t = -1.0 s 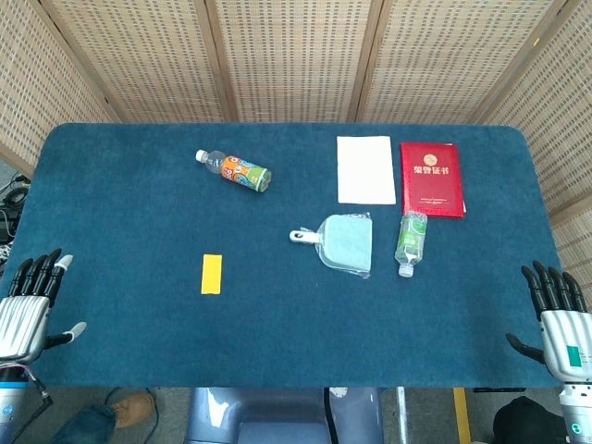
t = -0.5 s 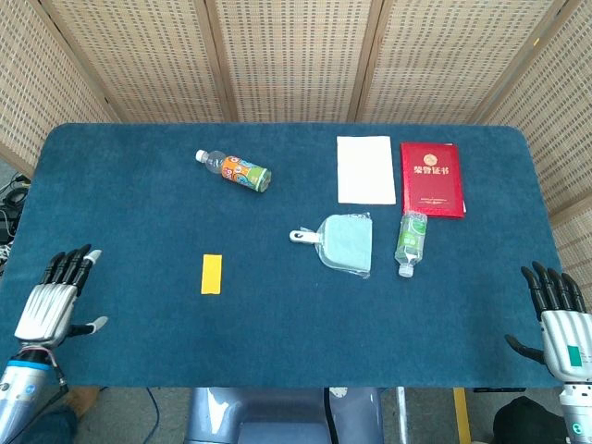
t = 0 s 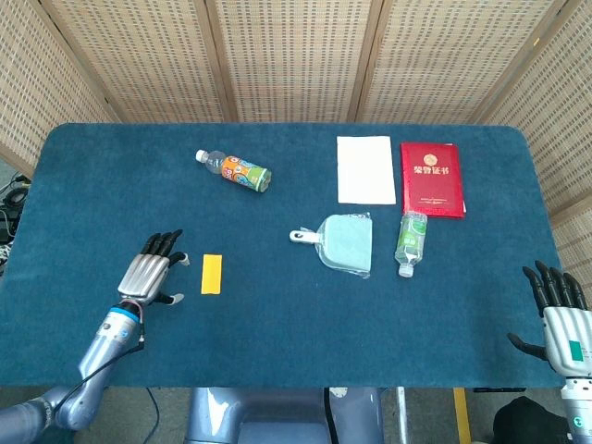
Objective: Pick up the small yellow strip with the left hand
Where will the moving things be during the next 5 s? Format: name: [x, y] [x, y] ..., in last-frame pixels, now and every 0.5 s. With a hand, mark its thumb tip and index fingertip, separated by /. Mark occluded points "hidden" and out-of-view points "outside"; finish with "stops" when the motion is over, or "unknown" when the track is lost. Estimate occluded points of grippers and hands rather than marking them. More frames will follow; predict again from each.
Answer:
left robot hand: [181, 296]/[187, 263] [202, 297]/[207, 265] [211, 296]/[217, 265] [212, 293]/[218, 262] [211, 285]/[214, 253] [203, 288]/[208, 257] [205, 300]/[211, 270] [208, 296]/[212, 272] [209, 295]/[213, 275] [210, 293]/[210, 278] [210, 291]/[207, 279]

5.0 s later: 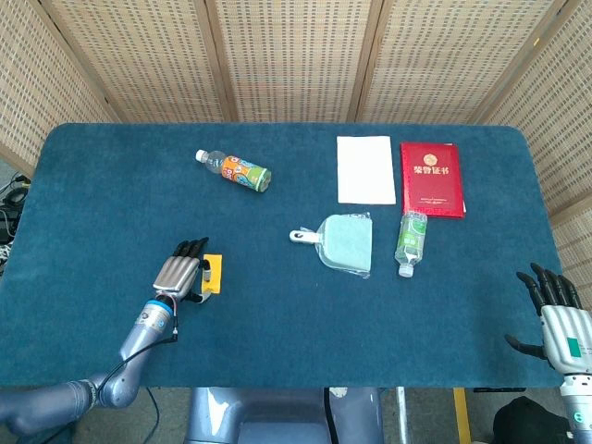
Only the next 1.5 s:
small yellow strip: [212, 274] [212, 271] [212, 267] [212, 262]
left robot hand: [210, 291]/[207, 279] [206, 283]/[206, 274] [206, 273]/[206, 266] [204, 263]/[204, 256]

